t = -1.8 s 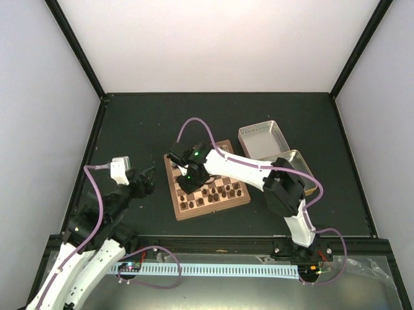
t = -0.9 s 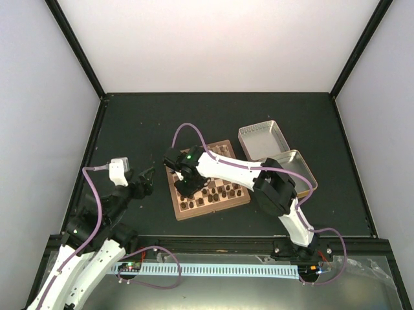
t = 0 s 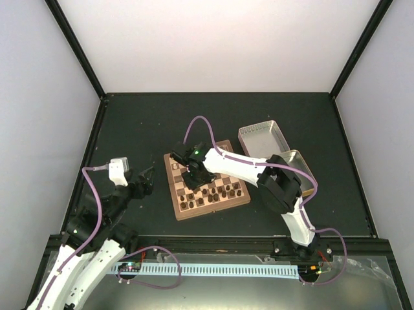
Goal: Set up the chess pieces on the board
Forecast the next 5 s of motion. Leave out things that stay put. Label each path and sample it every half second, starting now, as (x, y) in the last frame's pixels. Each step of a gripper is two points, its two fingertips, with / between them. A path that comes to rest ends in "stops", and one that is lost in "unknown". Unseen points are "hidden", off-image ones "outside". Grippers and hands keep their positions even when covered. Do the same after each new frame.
left gripper: (155, 166)/(153, 173) (155, 166)/(153, 173) (155, 166)/(153, 173) (155, 166)/(153, 173) (155, 166)/(153, 173) (155, 166)/(153, 173) (155, 166)/(153, 173) (156, 167)/(155, 174) (171, 179)/(170, 185) stops
right gripper: (189, 187)/(195, 191) (189, 189)/(195, 191) (188, 190)/(194, 192) (188, 190)/(194, 193) (188, 190)/(193, 194) (184, 194)/(190, 198) (183, 194)/(188, 198) (181, 188)/(186, 192) (181, 174)/(185, 178) (184, 179)/(189, 184) (189, 191)/(195, 195)

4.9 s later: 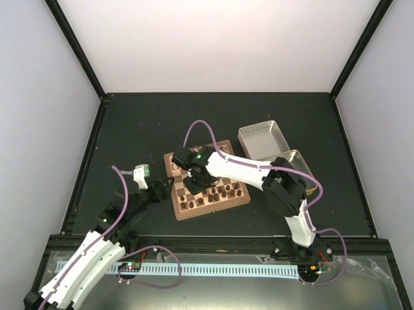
left gripper: (174, 178)/(173, 183) (174, 177)/(173, 183) (173, 176)/(172, 183) (172, 176)/(171, 183) (172, 176)/(171, 183) (174, 175)/(173, 182) (183, 172)/(183, 176) (187, 171)/(187, 174) (188, 172)/(188, 175) (189, 174)/(189, 177) (185, 174)/(185, 177)
right gripper: (189, 191)/(195, 194) (188, 193)/(193, 197) (188, 184)/(193, 188) (187, 173)/(192, 178) (186, 174)/(191, 179) (190, 176)/(194, 181) (188, 169)/(190, 173) (187, 171)/(187, 175) (188, 173)/(187, 179) (190, 175)/(188, 183) (200, 166)/(193, 178)

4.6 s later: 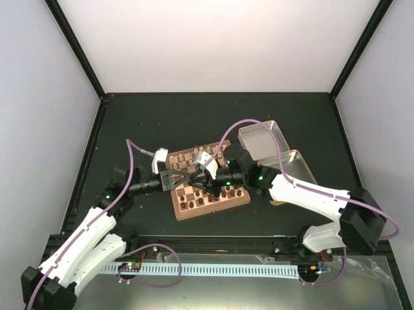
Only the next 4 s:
dark chess pawn: (190, 178) (184, 176) hidden hidden hidden hidden (190, 194) stops
left gripper: (190, 174)/(189, 178) (185, 175)/(185, 178) (189, 186)/(187, 192) (192, 189)/(190, 195) (193, 189)/(191, 195) (192, 183)/(189, 190) (177, 169)/(175, 176) (144, 167)/(148, 174) (103, 167)/(127, 169)
right gripper: (190, 176)/(188, 183) (202, 165)/(195, 177) (210, 162)/(214, 176) (210, 163)/(214, 176) (211, 163)/(215, 176) (215, 162)/(219, 176) (233, 158)/(242, 170) (273, 155)/(297, 156) (306, 159)/(333, 163)

